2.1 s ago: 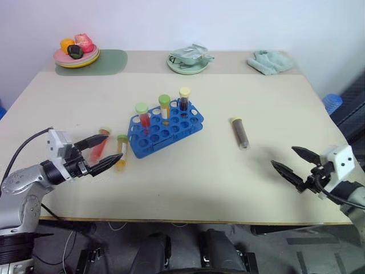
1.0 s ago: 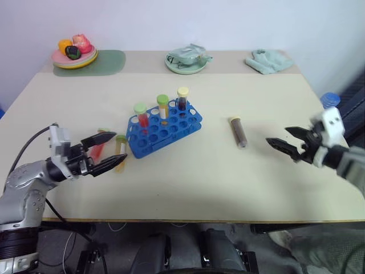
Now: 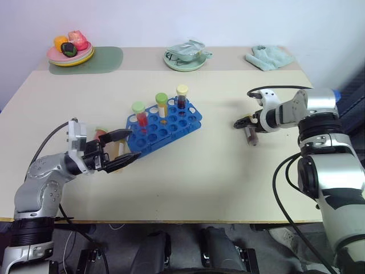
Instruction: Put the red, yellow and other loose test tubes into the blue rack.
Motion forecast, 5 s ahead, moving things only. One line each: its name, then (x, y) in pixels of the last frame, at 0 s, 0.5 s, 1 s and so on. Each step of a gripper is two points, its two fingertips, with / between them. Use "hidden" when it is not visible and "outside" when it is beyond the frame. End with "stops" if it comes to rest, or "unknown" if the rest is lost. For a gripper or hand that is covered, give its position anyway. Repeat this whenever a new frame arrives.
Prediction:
dark brown test tube with cream cap: (250, 130) (242, 130) (241, 130) (231, 127) (201, 104) (189, 93) (189, 98) (186, 101) stops
yellow test tube with green cap: (119, 154) (115, 154) (114, 155) (113, 156) stops
red test tube with pale green cap: (96, 144) (94, 146) (93, 147) (91, 147) (91, 146) (90, 147) stops
left gripper: (133, 131)/(142, 153) (138, 145)/(139, 174) (141, 148)/(141, 178) (142, 149)/(142, 179) (135, 148)/(138, 176) (126, 147)/(131, 174) (121, 149)/(127, 174) stops
right gripper: (234, 126)/(238, 122) (228, 125)/(232, 121) (230, 126)/(233, 122) (221, 124)/(224, 120) (191, 98)/(198, 93) (181, 84)/(192, 82) (182, 89)/(194, 87) (180, 93)/(192, 92) (180, 93)/(192, 93) (179, 95)/(193, 95) (172, 106)/(192, 101)

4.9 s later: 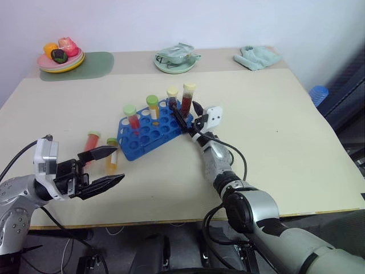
left gripper: (118, 148)/(125, 175) (123, 147)/(129, 174) (127, 147)/(134, 172) (129, 147)/(135, 173) (130, 147)/(137, 173) (131, 148)/(137, 173) (130, 148)/(137, 173) (130, 148)/(137, 173) (128, 147)/(136, 172) (125, 142)/(136, 164) (124, 140)/(136, 162)
right gripper: (172, 105)/(193, 101) (171, 108)/(191, 102) (176, 103)/(193, 94) (177, 101)/(192, 94) (178, 99)/(190, 95) (181, 97)/(192, 94) (181, 99)/(192, 94) (180, 100)/(193, 95) (186, 99)/(199, 95) (184, 100)/(197, 96) (179, 101)/(193, 96)

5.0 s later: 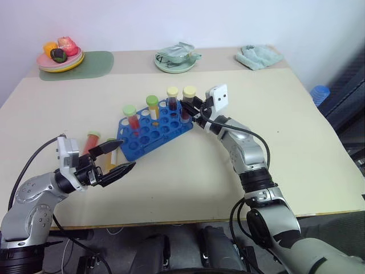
dark brown test tube with cream cap: (187, 104) (181, 106) (191, 104) (189, 106) (187, 105) (185, 104) (184, 104) (184, 105) (185, 107) (184, 111) (187, 117)
right gripper: (179, 101)/(193, 96) (173, 103)/(187, 98) (184, 100)/(197, 96) (181, 103)/(194, 99) (179, 101)/(192, 97) (177, 100)/(190, 96) (177, 100)/(190, 96) (177, 100)/(190, 96) (178, 103)/(192, 99) (177, 107)/(190, 104) (179, 114)/(192, 111)

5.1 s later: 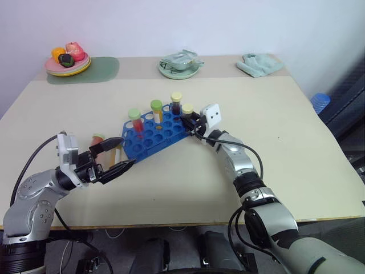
dark brown test tube with cream cap: (187, 118) (190, 116) (192, 115) (194, 113) stops
yellow test tube with green cap: (115, 158) (117, 156) (119, 155) (119, 153) (120, 152) (119, 152) (119, 152) (117, 153) (110, 154) (105, 154) (115, 148)
red test tube with pale green cap: (94, 151) (96, 148) (97, 146) (98, 145) (98, 144) (97, 144) (97, 144) (97, 144) (93, 144) (87, 144) (86, 144)
left gripper: (124, 138)/(136, 160) (120, 138)/(135, 156) (115, 137)/(133, 150) (113, 138)/(132, 144) (127, 142)/(133, 144) (125, 137)/(129, 140) (120, 139)/(123, 141) (115, 143)/(120, 147) (114, 141)/(119, 146) (108, 138)/(112, 143) (119, 133)/(123, 136)
right gripper: (180, 116)/(193, 112) (193, 131)/(204, 119) (208, 149)/(217, 130) (219, 161)/(226, 133) (219, 148)/(225, 119) (217, 145)/(225, 116) (217, 144)/(226, 115) (217, 143)/(226, 115) (218, 143)/(227, 114) (219, 144)/(228, 115) (222, 143)/(233, 116)

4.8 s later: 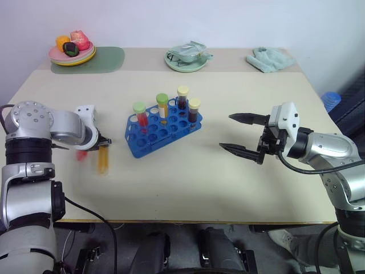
yellow test tube with green cap: (103, 155) (132, 138) (161, 121) (180, 113) (178, 115) (177, 121) (175, 122) (173, 122) (173, 121) (174, 121) (177, 120)
red test tube with pale green cap: (86, 144) (87, 143) (89, 143) (91, 142) (91, 142) (91, 142) (89, 142) (86, 143) (88, 141) (100, 130) (136, 115)
left gripper: (108, 140)/(111, 142) (134, 124)/(140, 127) (160, 107)/(169, 112) (177, 101)/(187, 107) (174, 102)/(188, 112) (161, 96)/(181, 109) (112, 104)/(120, 109) (90, 124)/(94, 129) (97, 130)/(101, 135) (108, 118)/(111, 121) (137, 101)/(147, 107)
right gripper: (219, 144)/(229, 116) (226, 143)/(239, 117) (233, 141)/(250, 118) (242, 143)/(262, 121) (245, 143)/(265, 121) (239, 142)/(257, 119) (218, 145)/(229, 116) (213, 144)/(223, 115) (215, 143)/(227, 114) (219, 142)/(232, 114) (230, 149)/(245, 124)

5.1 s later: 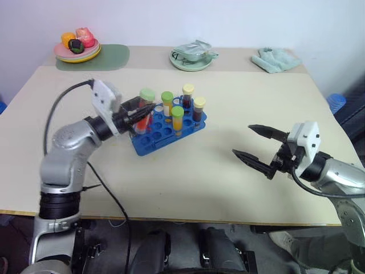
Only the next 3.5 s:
dark brown test tube with cream cap: (198, 111) (197, 111) (195, 113) (194, 114) stops
yellow test tube with green cap: (177, 120) (177, 120) (175, 122) (174, 123) stops
red test tube with pale green cap: (144, 111) (162, 122) (160, 123) (158, 124) (155, 126) (154, 129) (153, 132) (152, 133)
left gripper: (144, 97)/(156, 104) (162, 111)/(172, 118) (160, 112)/(170, 119) (157, 113)/(168, 120) (151, 117)/(163, 124) (143, 121)/(157, 132) (136, 125)/(152, 140) (128, 135)/(143, 152)
right gripper: (232, 150)/(248, 126) (236, 150)/(254, 126) (238, 158)/(255, 134) (239, 160)/(253, 134) (239, 159)/(253, 133) (239, 159)/(253, 133) (240, 159)/(254, 133) (241, 159)/(257, 135)

